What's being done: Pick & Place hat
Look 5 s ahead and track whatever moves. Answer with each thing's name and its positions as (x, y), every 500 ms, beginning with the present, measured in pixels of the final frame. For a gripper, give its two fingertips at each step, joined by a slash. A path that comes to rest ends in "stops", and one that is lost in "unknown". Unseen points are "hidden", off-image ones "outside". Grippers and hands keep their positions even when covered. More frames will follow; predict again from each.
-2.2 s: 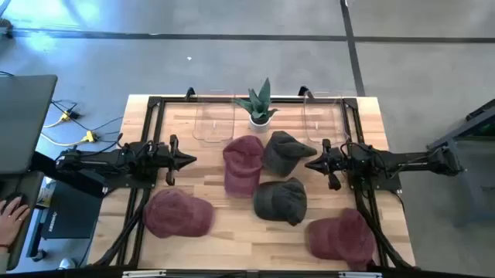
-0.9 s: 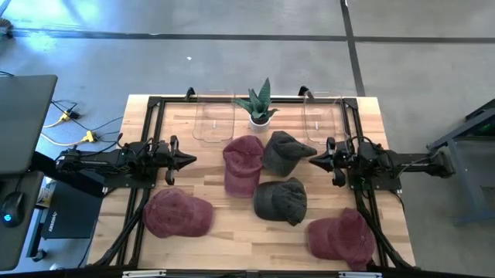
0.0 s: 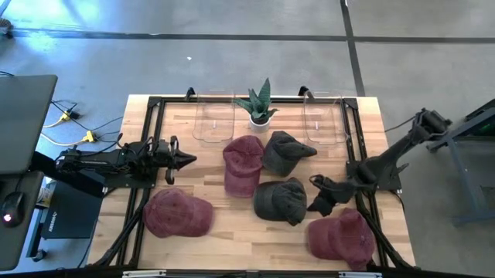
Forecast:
dark gray cap: (281, 201) (281, 200) (282, 205) (284, 211) (282, 209) (275, 198) (277, 204) (280, 211) (280, 217) (278, 217) (288, 215)
robot's left gripper: (197, 159)/(196, 159) (196, 162)/(196, 162) (196, 161)/(196, 161) (188, 161)/(188, 161) (197, 164)/(197, 164) (237, 180)/(237, 180) (274, 189)/(266, 200) (282, 201)/(272, 214) (280, 208)/(268, 220) (280, 206)/(268, 219) (290, 204)/(280, 218)
robot's right gripper: (308, 212)/(309, 210) (302, 210)/(307, 210) (293, 209)/(295, 207) (290, 203)/(289, 202) (286, 205)/(286, 205) (284, 208)/(283, 207) (289, 218)/(289, 218) (285, 216)/(285, 215) (281, 217)/(280, 217) (289, 222)/(289, 222) (288, 219)/(288, 218)

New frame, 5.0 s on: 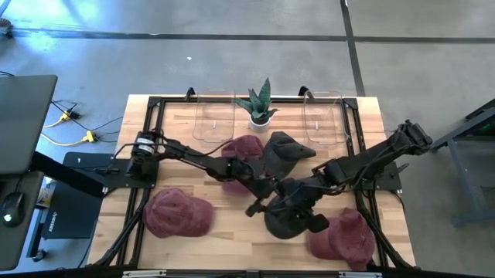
dark gray cap: (288, 215) (287, 217) (285, 219) (282, 220) (275, 219) (277, 219) (271, 224) (272, 226) (276, 231) stops
robot's left gripper: (290, 204)/(280, 218) (285, 218)/(272, 227) (286, 211)/(283, 215) (255, 190)/(254, 193) (258, 195)/(258, 196) (261, 194)/(260, 196) (279, 186)/(274, 198) (278, 209)/(264, 219) (264, 226)/(254, 230) (272, 224)/(268, 227) (266, 227)/(266, 227)
robot's right gripper: (288, 219)/(288, 218) (292, 224)/(292, 223) (296, 222)/(296, 222) (283, 214)/(283, 213) (287, 206)/(284, 198) (293, 215)/(292, 205) (288, 215)/(288, 214) (289, 213)/(289, 213) (294, 221)/(294, 220) (293, 223)/(293, 222) (293, 223)/(289, 213)

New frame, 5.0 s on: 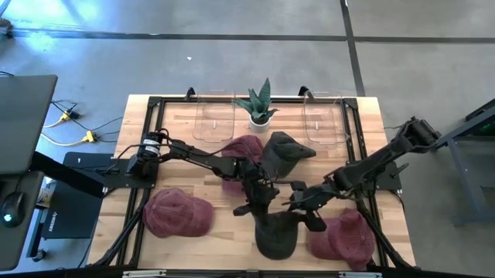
dark gray cap: (277, 233) (275, 232) (277, 231) (276, 229) (276, 228) (276, 228) (277, 231) (277, 230) (275, 227) (269, 209) (239, 153)
robot's left gripper: (266, 227)/(266, 227) (268, 219)/(268, 219) (269, 221)/(269, 221) (270, 221)/(270, 221) (272, 220)/(272, 220) (281, 213)/(274, 220) (284, 212)/(275, 222) (283, 217)/(276, 225) (281, 217)/(280, 218) (266, 207)/(266, 207) (242, 151)/(242, 152)
robot's right gripper: (293, 223)/(289, 213) (309, 233)/(298, 224) (301, 227)/(293, 217) (302, 227)/(294, 220) (298, 228)/(295, 225) (292, 225)/(292, 225) (291, 223)/(291, 223) (290, 222)/(290, 222) (289, 220)/(287, 218) (293, 228)/(290, 221) (288, 215)/(287, 208)

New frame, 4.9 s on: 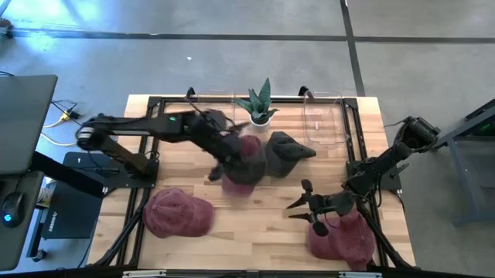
dark gray cap: (244, 162) (220, 117) (215, 111) (216, 102) stops
robot's left gripper: (248, 165)/(248, 165) (226, 109)/(226, 109) (220, 95)/(220, 95) (214, 88)/(214, 89) (214, 89)/(214, 90) (210, 80)/(213, 87) (202, 78)/(207, 86) (217, 112)/(220, 120) (254, 185)/(252, 196) (263, 206)/(261, 216) (262, 210)/(259, 220)
robot's right gripper: (289, 217)/(288, 209) (286, 209)/(285, 202) (287, 208)/(286, 201) (287, 207)/(286, 200) (287, 208)/(286, 201) (287, 209)/(286, 202) (287, 209)/(286, 202) (287, 207)/(286, 200) (291, 215)/(291, 208) (329, 230)/(337, 224) (356, 227)/(367, 221)

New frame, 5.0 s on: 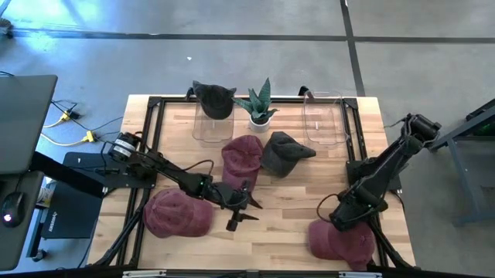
maroon cap: (342, 239) (330, 241) (309, 239) (300, 225) (299, 225) (292, 232) (289, 186) (282, 205) (282, 209) stops
robot's left gripper: (262, 210)/(259, 220) (262, 213)/(258, 224) (265, 215)/(261, 226) (265, 215)/(261, 225) (265, 215)/(261, 225) (278, 202)/(275, 213) (267, 186)/(266, 197) (265, 222)/(261, 232) (275, 214)/(272, 224) (286, 214)/(285, 218) (281, 226)/(281, 226)
robot's right gripper: (356, 227)/(367, 221) (345, 225)/(345, 225) (308, 211)/(308, 210) (294, 197)/(296, 189) (316, 211)/(320, 203) (304, 217)/(304, 216) (300, 189)/(300, 188) (292, 226)/(292, 226) (294, 238)/(293, 231) (298, 241)/(298, 236) (305, 246)/(305, 245)

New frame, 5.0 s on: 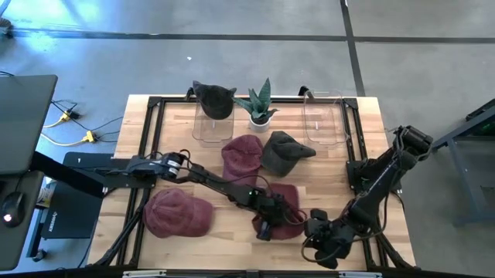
maroon cap: (279, 212) (278, 209) (274, 206) (273, 204) (271, 203) (272, 210) (276, 232) (279, 246) (278, 238) stops
robot's left gripper: (282, 226)/(282, 226) (272, 223)/(272, 223) (260, 223)/(260, 223) (270, 235)/(270, 235) (277, 217)/(270, 230) (270, 220)/(266, 232) (268, 213)/(265, 222) (260, 214)/(255, 223) (267, 218)/(264, 227) (264, 211)/(261, 220) (257, 210)/(255, 219)
robot's right gripper: (304, 246)/(304, 245) (295, 242)/(295, 239) (292, 238)/(288, 230) (287, 222)/(287, 221) (286, 220)/(286, 220) (287, 216)/(287, 216) (294, 238)/(294, 238) (291, 225)/(291, 224) (294, 217)/(293, 215) (288, 206)/(285, 197) (278, 206)/(277, 197)

